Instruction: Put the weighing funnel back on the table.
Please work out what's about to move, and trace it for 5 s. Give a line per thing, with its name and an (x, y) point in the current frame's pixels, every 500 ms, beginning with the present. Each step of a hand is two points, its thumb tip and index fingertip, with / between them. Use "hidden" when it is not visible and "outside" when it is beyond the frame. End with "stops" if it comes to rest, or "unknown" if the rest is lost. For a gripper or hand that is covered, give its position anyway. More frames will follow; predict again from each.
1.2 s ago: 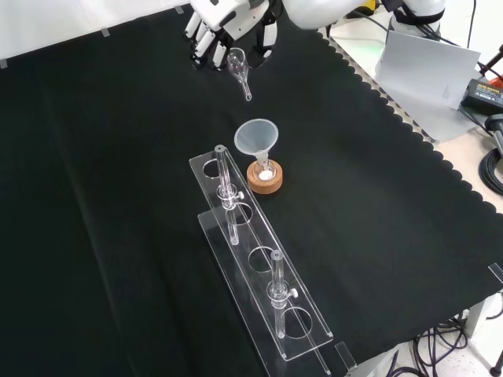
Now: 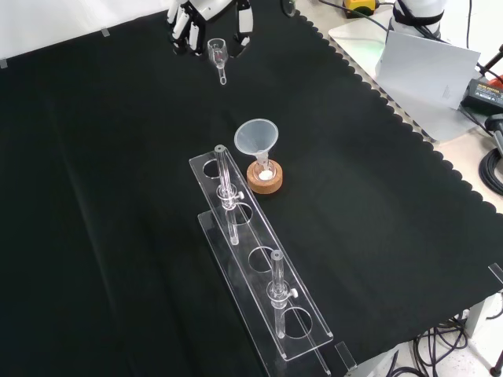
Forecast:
glass weighing funnel: (219, 57) (213, 70) (207, 83) (203, 97) (205, 107) (204, 113) (202, 119) (200, 125) (199, 132) (197, 135) (196, 136)
white robot hand: (233, 55)/(199, 54) (228, 68)/(194, 68) (222, 80)/(189, 81) (217, 95)/(186, 95) (220, 106)/(188, 105) (219, 111)/(187, 111) (217, 117)/(185, 117) (215, 124)/(184, 124) (214, 131)/(183, 131) (212, 132)/(174, 135) (212, 120)/(169, 120)

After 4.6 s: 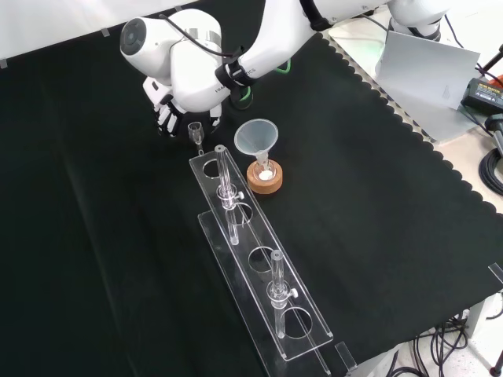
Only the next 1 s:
white robot hand: (211, 133)/(172, 136) (213, 117)/(168, 116) (214, 101)/(164, 97)

